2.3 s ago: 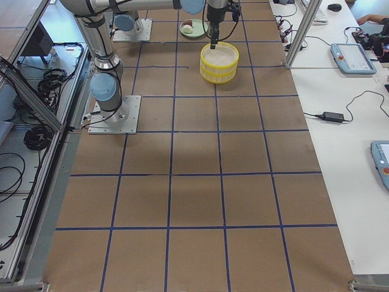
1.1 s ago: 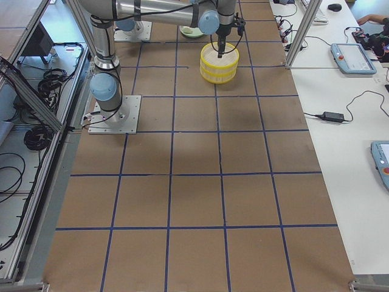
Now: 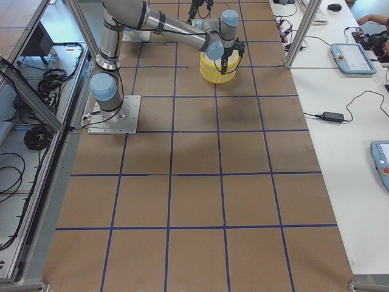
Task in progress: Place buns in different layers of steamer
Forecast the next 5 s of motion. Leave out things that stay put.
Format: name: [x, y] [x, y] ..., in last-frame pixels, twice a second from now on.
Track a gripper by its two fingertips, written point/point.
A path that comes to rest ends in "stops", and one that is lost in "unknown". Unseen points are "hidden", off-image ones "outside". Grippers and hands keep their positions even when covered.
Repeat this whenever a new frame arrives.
yellow steamer layer: [219, 59] [221, 58] [222, 65] [224, 73] [225, 81] [225, 82] [224, 81] [223, 73] [223, 66] [223, 60] [222, 58]
right gripper: [223, 74]/[223, 71] [220, 71]/[220, 69] [221, 78]/[221, 76] [223, 85]/[223, 84] [225, 93]/[225, 91] [224, 94]/[224, 93] [223, 93]/[223, 91] [222, 85]/[222, 83] [221, 78]/[221, 76] [219, 72]/[219, 71] [219, 71]/[219, 69]
left gripper: [190, 23]/[190, 19] [187, 28]/[188, 24] [194, 29]/[195, 25] [202, 29]/[202, 25] [209, 29]/[210, 26] [214, 40]/[214, 36] [216, 45]/[216, 42] [212, 29]/[212, 26] [204, 23]/[204, 19] [193, 23]/[194, 19] [189, 24]/[190, 21]

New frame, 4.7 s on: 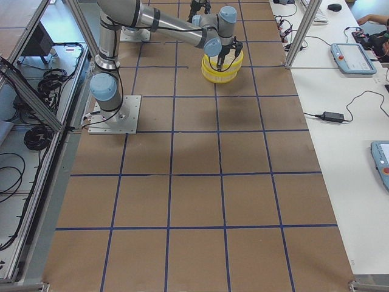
right gripper: [219, 71]/[219, 69] [219, 71]/[219, 69] [218, 72]/[218, 69] [216, 73]/[217, 70] [215, 74]/[215, 71] [217, 69]/[217, 65] [217, 65]/[217, 61] [215, 61]/[215, 58] [212, 58]/[213, 54] [209, 54]/[210, 51] [206, 50]/[207, 47]
left gripper: [190, 23]/[190, 19] [189, 25]/[189, 21] [196, 23]/[196, 20] [205, 22]/[205, 18] [213, 20]/[213, 17] [217, 30]/[217, 27] [220, 38]/[220, 35] [221, 43]/[221, 39] stops

